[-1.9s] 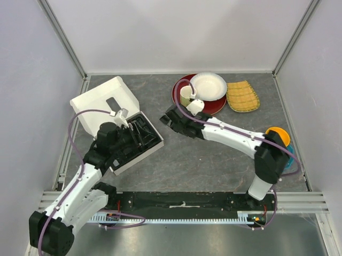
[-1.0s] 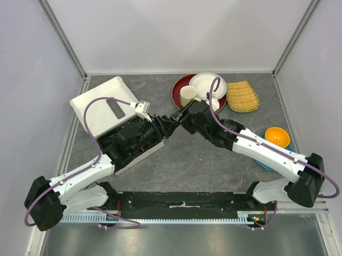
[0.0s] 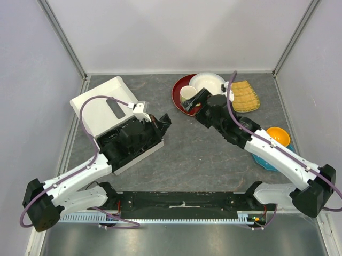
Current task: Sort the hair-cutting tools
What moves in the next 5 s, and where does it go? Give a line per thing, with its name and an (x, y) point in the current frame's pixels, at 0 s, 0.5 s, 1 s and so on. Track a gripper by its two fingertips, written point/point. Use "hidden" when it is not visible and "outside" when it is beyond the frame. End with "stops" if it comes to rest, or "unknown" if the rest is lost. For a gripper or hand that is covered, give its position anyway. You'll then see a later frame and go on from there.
black comb attachment: (166, 119) (139, 124) (137, 128) (140, 128) (140, 128) (140, 129) (139, 131) (138, 130) (137, 129) (140, 128) (142, 128)
robot's left gripper: (168, 123)/(168, 123) (145, 124)/(145, 124) (145, 132)/(145, 132) (146, 131)/(146, 131) (146, 131)/(148, 129) (141, 132)/(145, 128) (141, 132)/(142, 131) (141, 134)/(142, 133) (138, 130)/(140, 127) (143, 128)/(145, 126) (141, 126)/(144, 124)
robot's right gripper: (183, 103)/(196, 114) (191, 144)/(198, 145) (192, 154)/(200, 155) (193, 155)/(200, 156) (193, 155)/(200, 156) (193, 155)/(200, 157) (193, 156)/(201, 157) (193, 156)/(201, 158) (193, 156)/(201, 158) (192, 155)/(200, 156) (188, 144)/(197, 146)

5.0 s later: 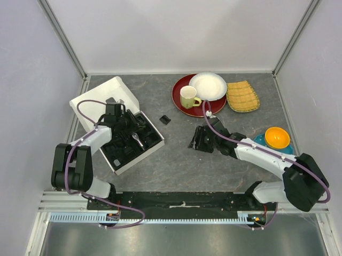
black comb attachment: (165, 120) (165, 120) hidden hidden hidden hidden hidden hidden hidden (180, 106) (188, 102)
robot's left gripper: (142, 127)/(145, 125) (130, 119)/(136, 115) (117, 129)/(127, 124) (117, 134)/(127, 129) (118, 135)/(129, 129) (119, 135)/(130, 130) (120, 135)/(131, 130) (120, 135)/(131, 130) (130, 130)/(140, 127) (158, 123)/(166, 126) (181, 110)/(189, 115)
robot's right gripper: (189, 146)/(197, 148) (172, 127)/(186, 130) (155, 121)/(171, 123) (157, 117)/(171, 120) (162, 116)/(176, 119) (169, 122)/(181, 125) (171, 123)/(183, 125) (173, 121)/(181, 122) (173, 121)/(182, 124) (179, 100)/(186, 106) (187, 97)/(192, 103)

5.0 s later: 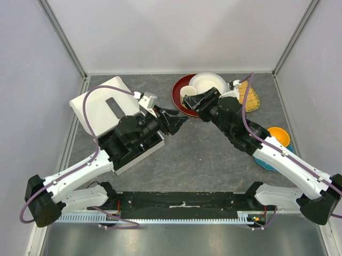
black comb attachment: (188, 102) (191, 101) (192, 101) (185, 101) (177, 101) (150, 109) (136, 115) (134, 117) (134, 118) stops
robot's left gripper: (179, 111)/(188, 116) (186, 103)/(193, 105) (190, 101)/(195, 103) (194, 103)/(194, 103) (186, 105)/(186, 105) (149, 109)/(149, 109) (138, 115)/(138, 115) (136, 116)/(136, 116) (135, 118)/(135, 118) (137, 119)/(137, 119) (139, 119)/(139, 119)
robot's right gripper: (186, 97)/(192, 103) (190, 98)/(195, 104) (191, 97)/(196, 103) (191, 97)/(196, 103) (194, 95)/(203, 105) (196, 126)/(209, 131) (201, 154)/(215, 156) (204, 161)/(218, 163) stops

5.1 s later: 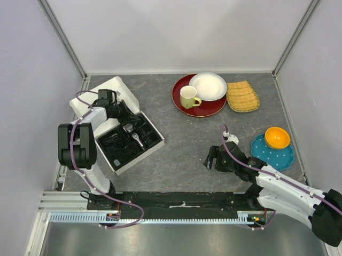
white hair clipper box: (118, 125) (118, 125) (118, 125) (119, 124) (119, 124) (119, 124) (119, 124) (119, 124) (123, 124) (133, 121) (141, 122)
black comb attachment: (144, 130) (144, 130) (144, 130) (145, 130) (146, 130) (146, 130) (146, 130) (146, 130) (149, 130) (158, 131) (162, 138)
black comb attachment: (136, 119) (134, 121) (137, 121) (139, 121) (139, 121) (139, 121) (139, 121) (139, 121) (143, 121) (153, 121) (160, 127)
robot's left gripper: (139, 119)/(139, 119) (134, 123)/(137, 120) (134, 121)/(135, 121) (135, 122)/(135, 122) (134, 124)/(137, 122) (126, 118)/(138, 111) (95, 122)/(109, 110) (77, 152)/(84, 136) (94, 164)/(100, 151) (105, 160)/(111, 148) (103, 155)/(110, 143)
robot's right gripper: (204, 163)/(218, 165) (204, 163)/(218, 165) (204, 164)/(218, 166) (205, 164)/(218, 166) (205, 164)/(218, 166) (204, 163)/(219, 165) (198, 148)/(214, 150) (175, 126)/(187, 126) (167, 126)/(176, 126) (171, 134)/(179, 133) (178, 140)/(187, 139)

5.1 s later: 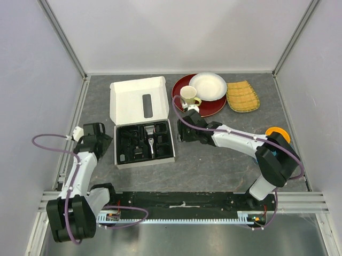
white hair clipper box: (142, 122) (142, 122) (142, 122) (144, 117) (144, 123) (142, 131) (142, 132) (142, 133) (142, 134) (142, 138) (143, 141)
robot's left gripper: (102, 152)/(108, 140) (95, 128)/(101, 116) (107, 126)/(111, 117) (116, 114)/(120, 106) (116, 106)/(119, 98) (114, 108)/(118, 100) (105, 117)/(111, 108) (106, 126)/(110, 120) (113, 128)/(115, 125) (113, 131)/(115, 128) (99, 117)/(103, 112)
robot's right gripper: (179, 137)/(188, 136) (175, 103)/(177, 103) (173, 109)/(175, 109) (170, 107)/(172, 107) (170, 104)/(172, 104) (169, 106)/(171, 105) (177, 113)/(182, 112) (175, 122)/(180, 121) (173, 125)/(177, 124) (175, 126)/(180, 126) (174, 113)/(181, 112)

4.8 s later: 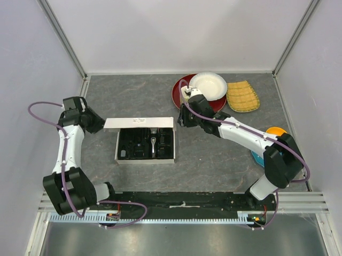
white hair clipper box: (143, 140) (143, 142) (145, 145) (146, 146) (146, 146) (147, 139) (148, 136) (148, 136) (148, 134) (147, 131) (147, 130)
robot's left gripper: (103, 126)/(106, 122) (105, 115)/(110, 110) (118, 136)/(124, 128) (122, 135)/(126, 127) (114, 137)/(120, 128) (125, 127)/(131, 120) (115, 130)/(126, 118) (113, 146)/(123, 135) (120, 150)/(128, 140) (118, 142)/(126, 132) (117, 147)/(126, 138)
robot's right gripper: (178, 121)/(184, 120) (166, 124)/(175, 120) (172, 138)/(184, 134) (164, 138)/(176, 137) (162, 136)/(173, 136) (162, 123)/(172, 123) (165, 117)/(179, 115) (175, 138)/(188, 136) (165, 135)/(176, 134) (163, 128)/(175, 127) (168, 135)/(181, 132)

